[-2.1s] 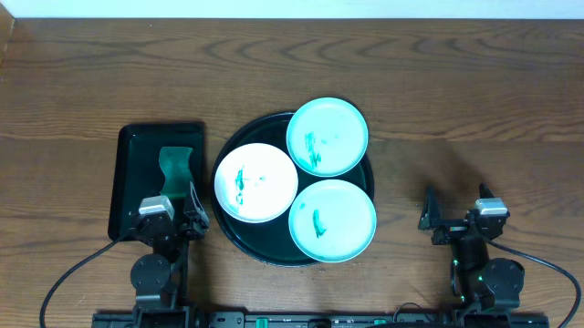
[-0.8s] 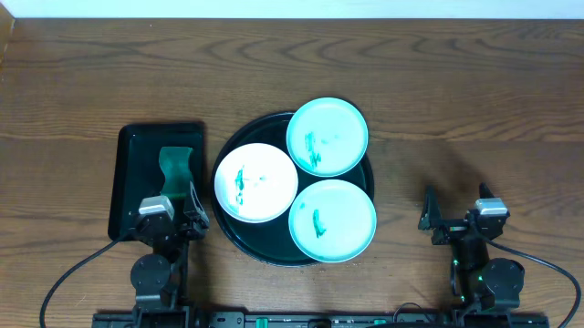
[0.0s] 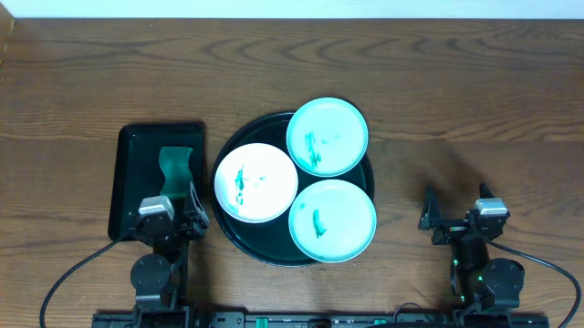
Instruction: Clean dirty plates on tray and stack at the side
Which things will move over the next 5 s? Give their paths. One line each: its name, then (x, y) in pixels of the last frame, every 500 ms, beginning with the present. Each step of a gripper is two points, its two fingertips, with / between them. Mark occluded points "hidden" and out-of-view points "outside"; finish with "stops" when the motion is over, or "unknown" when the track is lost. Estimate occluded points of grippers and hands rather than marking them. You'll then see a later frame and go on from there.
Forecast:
robot's left gripper: (156, 189)/(191, 184) (156, 189)/(191, 184) (156, 189)/(191, 184) (155, 191)/(190, 186) (148, 188)/(185, 183) (143, 166)/(182, 161) (153, 150)/(190, 146) (169, 152)/(202, 149) (149, 156)/(182, 147) (140, 157)/(174, 148) (147, 163)/(178, 155)
robot's right gripper: (429, 186)/(479, 185) (429, 186)/(479, 185) (433, 181)/(485, 178) (425, 184)/(475, 177) (419, 185)/(469, 174) (415, 156)/(462, 145) (404, 138)/(446, 135) (354, 136)/(378, 135) (297, 147)/(309, 147) (291, 175)/(298, 174) (293, 176)/(293, 176)

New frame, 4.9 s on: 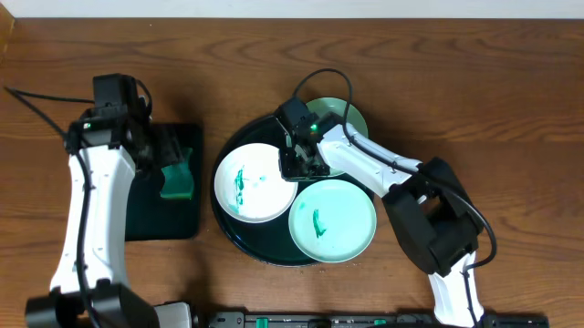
mint green plate: (332, 220) (332, 220) (332, 220) (332, 220) (332, 220) (332, 220) (332, 220) (332, 220) (329, 222) (319, 227) (323, 223)
green sponge: (176, 172) (176, 172) (177, 172) (177, 172) (183, 159) (221, 171) (247, 177) (253, 182) (234, 181) (243, 174) (263, 177)
robot's left gripper: (142, 160)/(175, 150) (164, 173)/(184, 168) (173, 173)/(187, 171) (179, 172)/(181, 171) (177, 153)/(179, 153) (227, 170)/(229, 170) (247, 178)/(248, 178) (264, 184)/(266, 184) (229, 184)/(231, 184) (249, 166)/(250, 166) (274, 180)/(276, 181)

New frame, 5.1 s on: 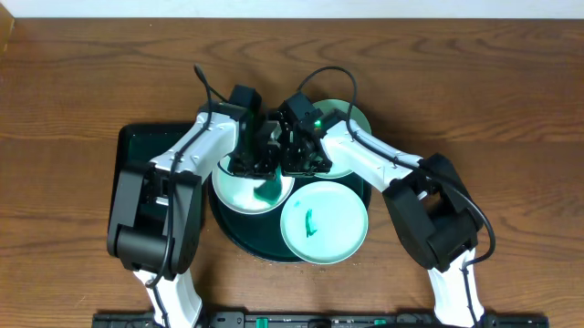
white plate: (253, 175) (253, 175) (253, 175) (253, 175) (253, 175) (253, 175) (253, 175) (255, 175) (263, 164) (270, 148) (275, 144)
green sponge: (267, 179) (268, 170) (268, 170) (235, 171) (201, 171) (168, 171) stops
robot's left gripper: (274, 175)/(276, 175) (271, 165)/(273, 165) (270, 166)/(272, 166) (188, 133)/(190, 132) (165, 167)/(167, 166) stops
robot's right gripper: (292, 172)/(292, 172) (292, 172)/(292, 172) (292, 172)/(292, 172) (292, 172)/(292, 172) (292, 172)/(292, 172) (292, 172)/(292, 172) (292, 172)/(292, 172) (292, 171)/(292, 171) (307, 141)/(307, 141) (305, 132)/(305, 132) (309, 127)/(309, 127)

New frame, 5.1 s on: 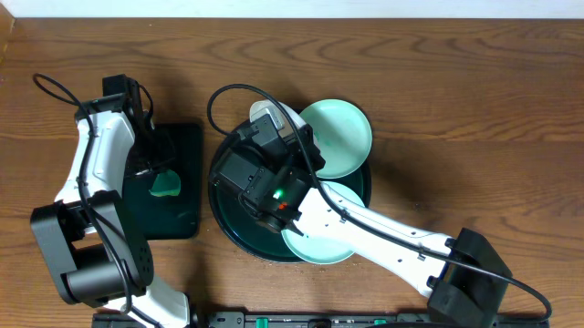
white plate: (276, 143) (274, 144) (283, 137) (342, 125) (406, 138) (422, 152) (428, 168) (430, 180) (425, 189) (422, 194) (422, 194)
robot's right gripper: (309, 127)/(309, 127) (309, 124)/(309, 124) (308, 128)/(308, 128) (391, 119)/(391, 119) (458, 142)/(458, 142) (481, 179)/(481, 179) (476, 190)/(476, 190) (470, 197)/(470, 197) (461, 210)/(461, 210) (456, 197)/(469, 206) (451, 177)/(468, 185)

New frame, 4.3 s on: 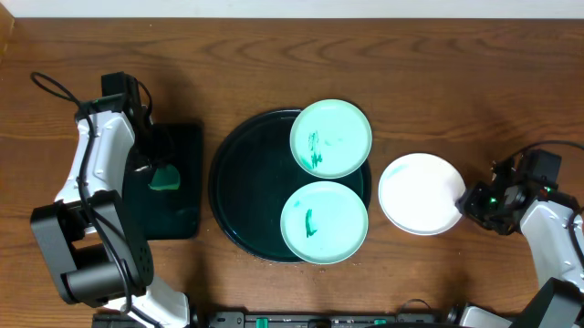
mint green plate: (324, 222) (324, 222) (324, 222) (324, 222) (324, 222) (324, 222) (324, 222) (320, 224) (294, 211) (282, 205) (280, 203)
green sponge: (164, 168) (164, 167) (164, 165) (164, 165) (164, 165) (164, 166) (164, 167) (164, 168) (159, 166) (165, 165) (177, 166)
robot's right gripper: (457, 203)/(466, 208) (463, 179)/(478, 188) (436, 172)/(454, 178) (436, 171)/(454, 178) (434, 171)/(452, 177) (381, 188)/(398, 188) (357, 217)/(373, 214) (359, 217)/(359, 217) (332, 190)/(332, 190) (321, 197)/(321, 197) (320, 196)/(320, 196)

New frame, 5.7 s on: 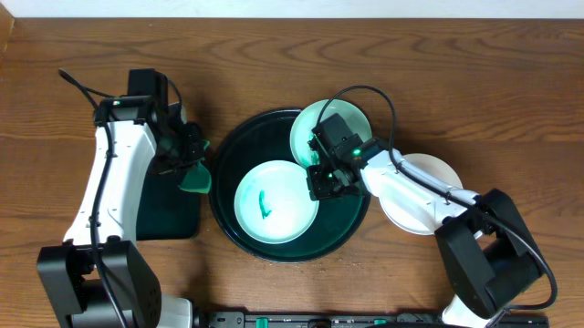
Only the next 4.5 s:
green sponge: (195, 167) (215, 175) (233, 183) (249, 190) (265, 197) (262, 202) (256, 202) (258, 201) (271, 194) (222, 164)
robot's left gripper: (194, 163)/(196, 162) (214, 171)/(216, 170) (239, 173)/(241, 172) (255, 190)/(256, 189) (275, 198)/(276, 198) (259, 201)/(261, 200) (270, 200)/(272, 200) (257, 205)/(259, 205) (270, 192)/(272, 192) (221, 159)/(223, 158)

